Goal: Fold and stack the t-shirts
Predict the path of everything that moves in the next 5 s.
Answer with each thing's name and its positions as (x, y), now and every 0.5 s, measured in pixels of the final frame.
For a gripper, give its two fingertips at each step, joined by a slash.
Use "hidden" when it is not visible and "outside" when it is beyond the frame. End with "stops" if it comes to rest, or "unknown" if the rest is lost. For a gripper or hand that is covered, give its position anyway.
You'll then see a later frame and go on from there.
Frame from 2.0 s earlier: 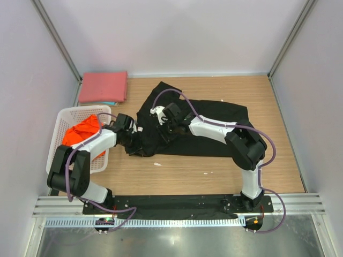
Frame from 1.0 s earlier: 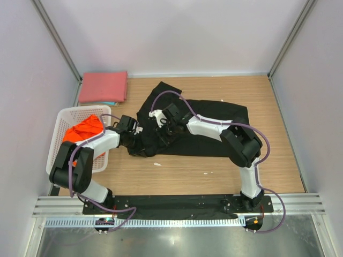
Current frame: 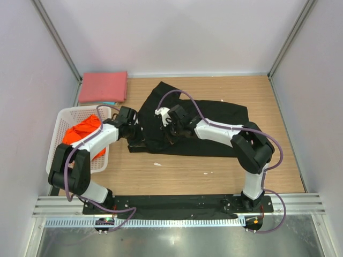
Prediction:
robot's left gripper: (146, 145)/(146, 145) (147, 134)/(147, 134) (148, 125)/(148, 125) (147, 128)/(147, 128) (144, 137)/(144, 137) (144, 137)/(144, 137) (148, 122)/(148, 122) (151, 121)/(151, 121) (152, 117)/(152, 117) (154, 114)/(154, 114) (155, 113)/(157, 113)
robot's right gripper: (165, 141)/(165, 141) (166, 137)/(166, 137) (170, 129)/(171, 128) (164, 129)/(168, 126) (161, 134)/(165, 131) (163, 131)/(163, 131) (168, 126)/(168, 126) (174, 125)/(174, 125) (175, 123)/(175, 123) (177, 122)/(177, 122) (179, 124)/(182, 124)

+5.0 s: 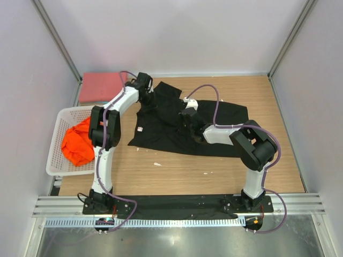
robot's left gripper: (155, 114)/(158, 113) (142, 127)/(147, 126) (138, 146)/(142, 145) (135, 149)/(138, 148) (135, 146)/(139, 145) (136, 153)/(140, 152) (139, 137)/(144, 135) (140, 150)/(143, 148) stops
robot's right gripper: (179, 124)/(181, 123) (199, 126)/(202, 126) (230, 147)/(233, 148) (242, 146)/(244, 148) (242, 146)/(245, 149) (246, 148)/(249, 151) (235, 131)/(237, 132) (166, 124)/(167, 124) (155, 125)/(155, 125) (157, 120)/(157, 120) (163, 117)/(163, 117)

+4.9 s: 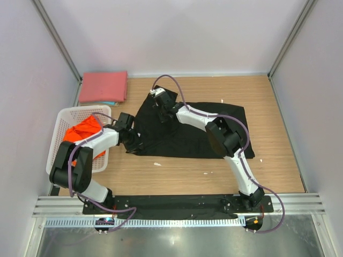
robot's left gripper: (139, 150)/(143, 148) (140, 114)/(148, 111) (146, 92)/(153, 91) (148, 91)/(154, 89) (155, 91)/(158, 89) (159, 92)/(159, 92) (161, 85)/(161, 85) (159, 86)/(159, 86) (159, 85)/(159, 85) (159, 84)/(159, 84) (157, 82)/(157, 82)
robot's right gripper: (162, 117)/(163, 117) (186, 96)/(190, 95) (216, 93)/(224, 93) (213, 99)/(220, 100) (220, 95)/(226, 96) (209, 92)/(216, 93) (234, 98)/(240, 101) (236, 106)/(242, 108) (237, 105)/(243, 108) (239, 108)/(241, 108) (239, 108)/(239, 108)

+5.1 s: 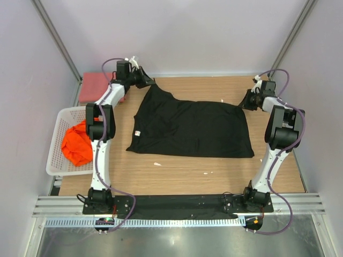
robot's left gripper: (155, 83)/(155, 83) (156, 81)/(156, 81) (157, 83)/(157, 83) (157, 82)/(157, 82) (157, 81)/(157, 81) (157, 81)/(157, 81) (156, 84)/(156, 84) (154, 83)/(154, 83) (152, 87)/(152, 87) (150, 90)/(150, 90) (147, 96)/(147, 96)
robot's right gripper: (239, 107)/(240, 107) (237, 99)/(241, 100) (239, 103)/(242, 104) (237, 104)/(241, 105) (236, 104)/(241, 105) (239, 104)/(239, 104) (241, 105)/(241, 105) (242, 100)/(242, 100) (243, 105)/(243, 105) (244, 102)/(244, 102) (243, 109)/(243, 109)

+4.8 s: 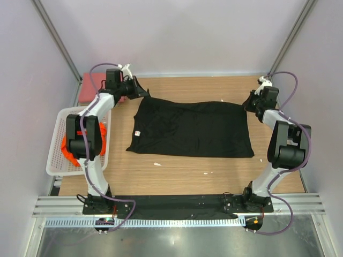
black t-shirt: (189, 128) (189, 132) (189, 136) stops
robot's left gripper: (148, 94)/(148, 94) (146, 104)/(146, 104) (144, 114)/(144, 114) (143, 121)/(143, 121) (143, 130)/(143, 130) (144, 133)/(146, 133) (141, 133)/(143, 133) (140, 132)/(144, 131) (141, 134)/(146, 133) (148, 135)/(151, 135) (147, 136)/(150, 136)
robot's right gripper: (244, 104)/(244, 104) (246, 113)/(246, 113) (245, 123)/(245, 123) (245, 126)/(245, 126) (244, 132)/(247, 134) (244, 133)/(247, 135) (248, 137)/(250, 138) (218, 123)/(223, 125) (203, 119)/(208, 120) (172, 121)/(177, 120) (161, 123)/(166, 121)

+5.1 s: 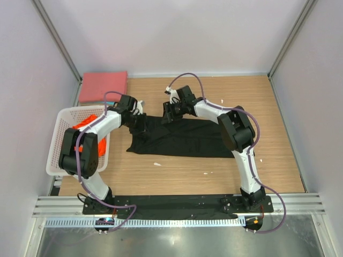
robot's left gripper: (147, 136)/(150, 136) (147, 135)/(149, 135) (146, 138)/(146, 138) (145, 138)/(145, 138) (143, 146)/(145, 146) (146, 151)/(149, 151) (146, 143)/(150, 142) (144, 153)/(148, 152) (147, 126)/(151, 125) (149, 123)/(152, 122) (149, 123)/(152, 122)
robot's right gripper: (162, 124)/(167, 122) (160, 126)/(163, 125) (163, 127)/(164, 127) (163, 132)/(165, 131) (166, 137)/(168, 136) (171, 145)/(173, 143) (169, 138)/(172, 137) (173, 141)/(175, 141) (198, 125)/(203, 126) (238, 129)/(242, 131) (244, 129)/(248, 131)

